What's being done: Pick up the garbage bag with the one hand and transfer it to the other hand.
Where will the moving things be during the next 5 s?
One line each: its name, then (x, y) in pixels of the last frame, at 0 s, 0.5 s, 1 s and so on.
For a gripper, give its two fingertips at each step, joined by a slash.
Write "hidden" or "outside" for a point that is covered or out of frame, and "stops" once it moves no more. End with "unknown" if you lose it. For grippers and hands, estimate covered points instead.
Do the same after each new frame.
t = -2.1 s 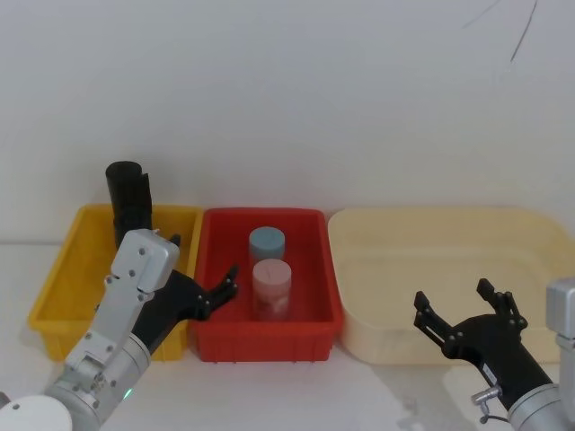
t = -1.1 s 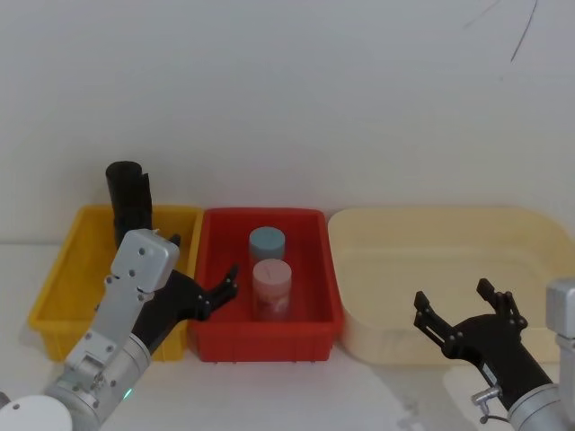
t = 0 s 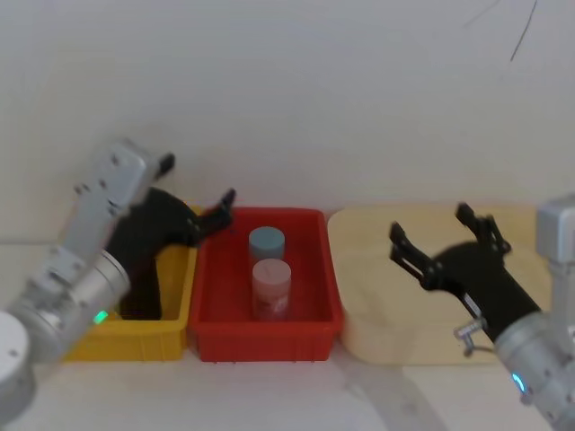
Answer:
robot's left gripper: (178, 159)/(236, 196) (75, 126)/(139, 163) (30, 147)/(93, 177) (67, 165)/(122, 192) (83, 189)/(135, 214) (100, 203)/(150, 227) (106, 208)/(154, 232) (121, 217)/(166, 242) (122, 220)/(166, 246) stops
robot's right gripper: (394, 228)/(458, 207) (296, 173)/(360, 145) (240, 180)/(301, 149) (233, 202)/(292, 173) (232, 215)/(289, 186) (248, 218)/(302, 193) (270, 226)/(322, 203) (280, 235)/(331, 212) (261, 244)/(310, 218) (251, 257)/(297, 228) (250, 271)/(294, 241)

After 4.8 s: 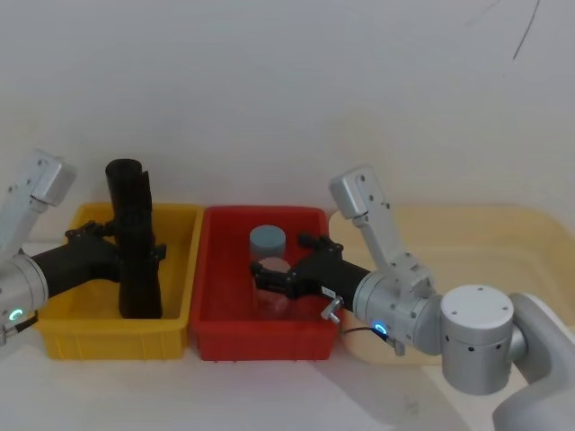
black garbage bag roll: (137, 264) (137, 264) (136, 264) (134, 263) (133, 263) (133, 263) (132, 261) (147, 207) (194, 158) (258, 123) (322, 87)
pink-lidded toothpick jar: (271, 289) (271, 289) (271, 289) (271, 289) (271, 290) (270, 290) (272, 284) (287, 221) (326, 191) (380, 192) (435, 193)
robot's left gripper: (122, 222)/(166, 248) (122, 221)/(166, 248) (124, 222)/(164, 247) (133, 227)/(156, 241) (135, 229)/(153, 240) (135, 229)/(152, 239) (135, 229)/(152, 239) (146, 178)/(163, 191) (193, 87)/(209, 102) (272, 30)/(286, 46) (343, 30)/(354, 45)
robot's right gripper: (251, 265)/(295, 236) (247, 278)/(290, 248) (244, 281)/(286, 250) (250, 275)/(277, 255) (250, 275)/(277, 255) (250, 275)/(277, 255) (251, 271)/(278, 251) (264, 208)/(293, 188) (312, 117)/(345, 97) (388, 91)/(425, 70) (434, 131)/(472, 112)

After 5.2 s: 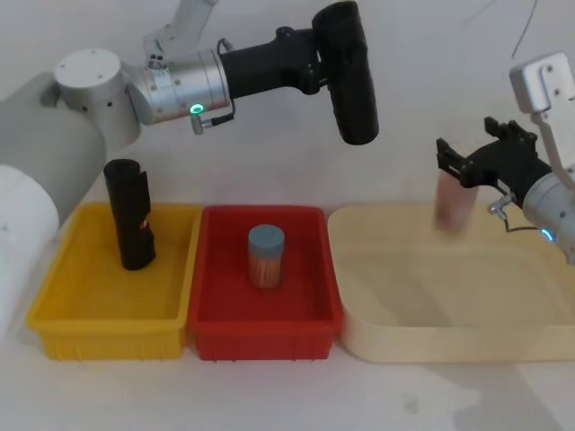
black garbage bag roll: (348, 73) (359, 77) (364, 78) (365, 79) (366, 79) (365, 79) (363, 79) (362, 80) (360, 80) (358, 80) (396, 85)
pink-lidded toothpick jar: (456, 193) (442, 237) (436, 255) stops
robot's left gripper: (356, 34)/(367, 49) (370, 38)/(381, 54) (374, 40)/(385, 55) (375, 40)/(386, 56) (376, 41)/(386, 56) (376, 41)/(386, 56) (376, 41)/(387, 56) (376, 41)/(386, 56) (376, 41)/(386, 56) (374, 36)/(391, 61) (368, 29)/(395, 70)
robot's right gripper: (440, 142)/(483, 122) (440, 155)/(497, 129) (413, 140)/(469, 110) (373, 118)/(426, 85) (351, 117)/(401, 82) (339, 123)/(388, 87) (327, 114)/(375, 77) (329, 102)/(363, 76) (330, 97)/(358, 76) (331, 97)/(358, 76) (370, 103)/(398, 81)

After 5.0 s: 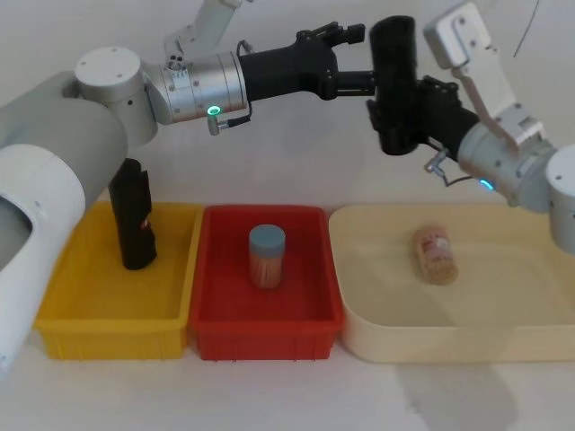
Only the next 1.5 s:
black garbage bag roll: (396, 85) (443, 142) (490, 199) (527, 244)
robot's right gripper: (370, 103)/(398, 81) (452, 118)/(486, 98) (483, 135)/(541, 104) (496, 138)/(555, 108)

